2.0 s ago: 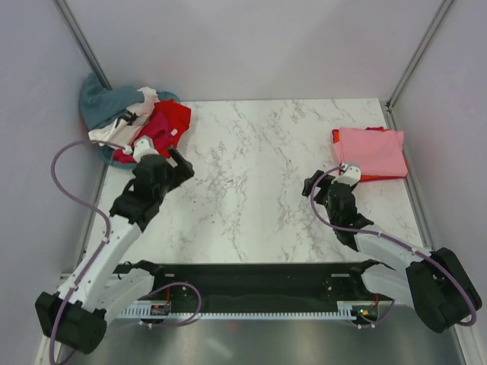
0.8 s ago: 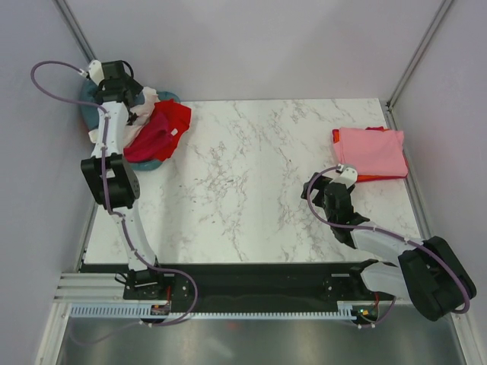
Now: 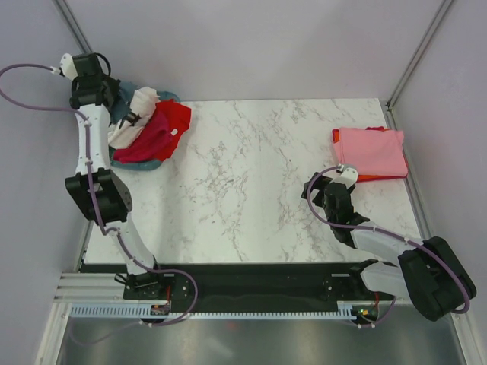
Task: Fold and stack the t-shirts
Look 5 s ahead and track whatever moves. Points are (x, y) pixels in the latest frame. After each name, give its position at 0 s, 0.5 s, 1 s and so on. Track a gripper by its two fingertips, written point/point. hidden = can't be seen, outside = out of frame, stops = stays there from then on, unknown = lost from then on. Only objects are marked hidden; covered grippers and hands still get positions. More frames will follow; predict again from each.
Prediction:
slate blue t-shirt: (113, 104) (161, 116) (238, 178) (260, 173) (240, 186) (227, 195) (227, 195) (227, 195) (227, 195) (229, 196) (244, 166)
robot's left gripper: (114, 87)/(114, 87) (122, 47)/(122, 47) (254, 83)/(254, 83) (207, 125)/(207, 125) (165, 190)/(178, 174) (203, 183)/(224, 179) (225, 189)/(245, 194) (229, 192)/(247, 198) (239, 191)/(253, 198) (243, 187)/(243, 187) (201, 117)/(201, 117)
robot's right gripper: (306, 184)/(327, 190) (306, 183)/(327, 189) (311, 180)/(332, 187) (313, 179)/(334, 186) (304, 186)/(324, 190) (292, 188)/(304, 190) (287, 189)/(292, 190) (293, 189)/(293, 189) (294, 189)/(294, 189) (299, 188)/(299, 188) (318, 143)/(318, 143)

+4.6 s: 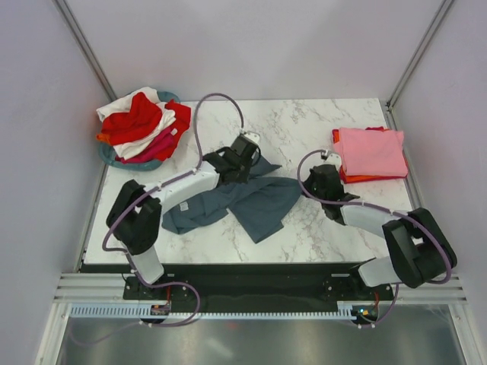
slate blue t-shirt: (231, 196) (248, 155) (215, 151) (227, 203) (251, 184) (251, 181) stops
robot's left gripper: (240, 174)/(240, 174) (186, 99)/(186, 99) (118, 96)/(118, 96) (158, 110)/(158, 110) (189, 82)/(189, 82) (205, 101)/(217, 97) (213, 160)/(232, 157) (198, 202)/(220, 196) (199, 231)/(218, 224) (207, 247)/(219, 242) (219, 251)/(229, 248)
robot's right gripper: (303, 184)/(303, 184) (325, 126)/(325, 126) (366, 131)/(366, 131) (354, 170)/(354, 170) (340, 185)/(340, 185) (325, 197)/(341, 205) (320, 178)/(336, 186) (320, 164)/(331, 170) (321, 161)/(327, 164) (323, 157)/(323, 157) (323, 156)/(323, 156)

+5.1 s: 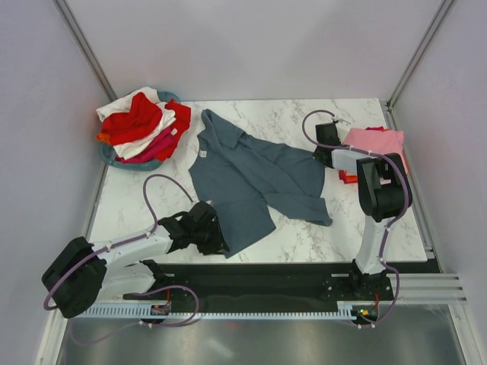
slate blue t-shirt: (254, 181) (255, 179) (257, 173) (259, 167) (255, 167) (251, 167) (250, 167) (251, 167) (251, 166) (251, 164) (240, 150)
robot's left gripper: (223, 251)/(228, 250) (217, 243)/(217, 243) (205, 235)/(205, 235) (195, 227)/(195, 227) (182, 213)/(182, 213) (172, 211)/(172, 211) (172, 210)/(172, 210) (171, 208)/(171, 208) (173, 202)/(173, 202) (177, 197)/(177, 197) (175, 135)/(175, 135)
robot's right gripper: (323, 156)/(323, 156) (323, 154)/(323, 154) (322, 119)/(322, 119) (318, 109)/(330, 116) (309, 139)/(323, 144) (317, 172)/(328, 175) (321, 179)/(331, 181) (327, 179)/(327, 179) (332, 177)/(332, 177) (338, 173)/(338, 173) (331, 116)/(331, 116)

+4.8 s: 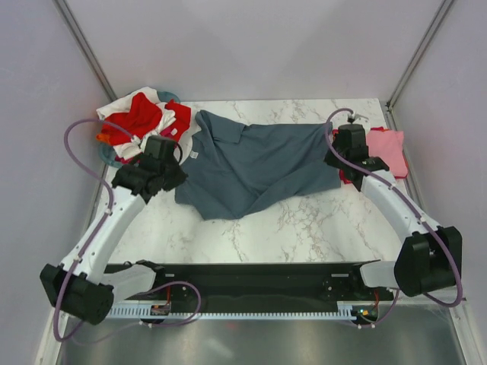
slate blue t-shirt: (250, 163) (228, 136) (233, 174) (252, 205) (265, 92) (263, 113) (257, 145) (255, 157) (253, 161) (251, 158) (263, 157)
folded t-shirt stack with pink top: (370, 154) (370, 154) (370, 154) (370, 154) (370, 154) (370, 154) (370, 154) (370, 154) (370, 154) (371, 154) (380, 154)
robot's left gripper: (183, 177)/(183, 177) (146, 105)/(146, 105) (37, 93)/(37, 93) (191, 80)/(191, 80) outside (180, 89)/(180, 89) (178, 168)/(178, 168) (171, 189)/(171, 189) (177, 187)/(177, 187) (183, 181)/(183, 181) (200, 183)/(200, 183)
robot's right gripper: (329, 155)/(329, 155) (354, 101)/(354, 101) (438, 105)/(438, 105) (345, 115)/(345, 115) (374, 51)/(374, 51) (334, 124)/(334, 124) (336, 182)/(336, 182) (343, 194)/(343, 194) (332, 190)/(332, 190) (318, 159)/(318, 159) (341, 158)/(341, 158)

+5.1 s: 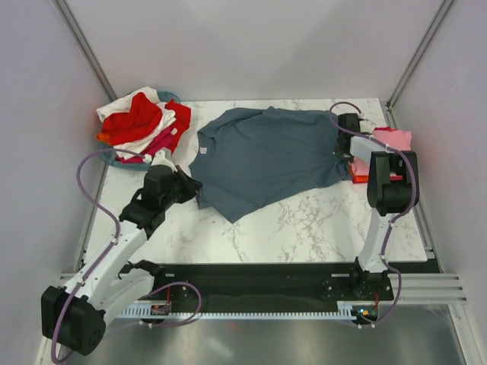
slate blue t-shirt: (266, 157) (266, 154) (253, 142) (229, 173) (270, 203) (253, 69) (247, 123) (250, 146) (258, 155) (254, 157) (253, 159)
robot's left gripper: (200, 183)/(200, 183) (195, 176)/(195, 176) (145, 122)/(145, 122) (55, 91)/(55, 91) (195, 115)/(195, 115) outside (183, 125)/(183, 125) (177, 162)/(177, 162) (179, 181)/(179, 181) (172, 174)/(172, 174) (173, 179)/(173, 179)
robot's right gripper: (344, 158)/(344, 158) (331, 164)/(331, 164) (360, 118)/(360, 118) (413, 95)/(413, 95) (336, 112)/(336, 112) (380, 34)/(380, 34) (331, 138)/(331, 138) (332, 184)/(332, 184) (351, 188)/(351, 188) (318, 181)/(318, 181) (305, 162)/(305, 162)

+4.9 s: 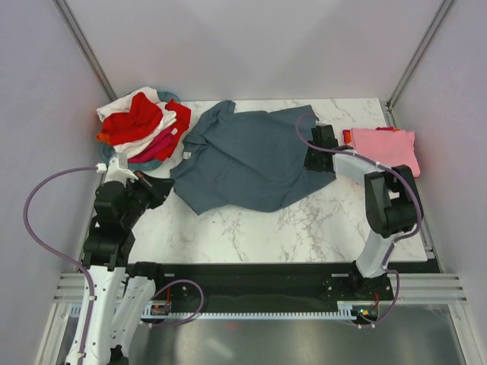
slate blue t-shirt: (250, 158) (259, 159) (266, 162) (265, 165) (267, 166) (268, 167) (269, 163) (269, 157) stops
robot's left gripper: (172, 179)/(172, 179) (180, 181)/(180, 181) (201, 184)/(201, 184) (186, 180)/(186, 180) (180, 188)/(180, 188) (179, 192)/(179, 192) (179, 171)/(179, 171) (182, 146)/(182, 146) (185, 136)/(185, 136) (187, 134)/(187, 134) (192, 126)/(192, 126)
robot's right gripper: (307, 167)/(307, 167) (305, 155)/(305, 155) (327, 166)/(327, 166) (329, 174)/(329, 174) (350, 200)/(350, 200) (358, 204)/(358, 204) (350, 186)/(350, 186) (350, 169)/(350, 169) (350, 160)/(350, 160) stops

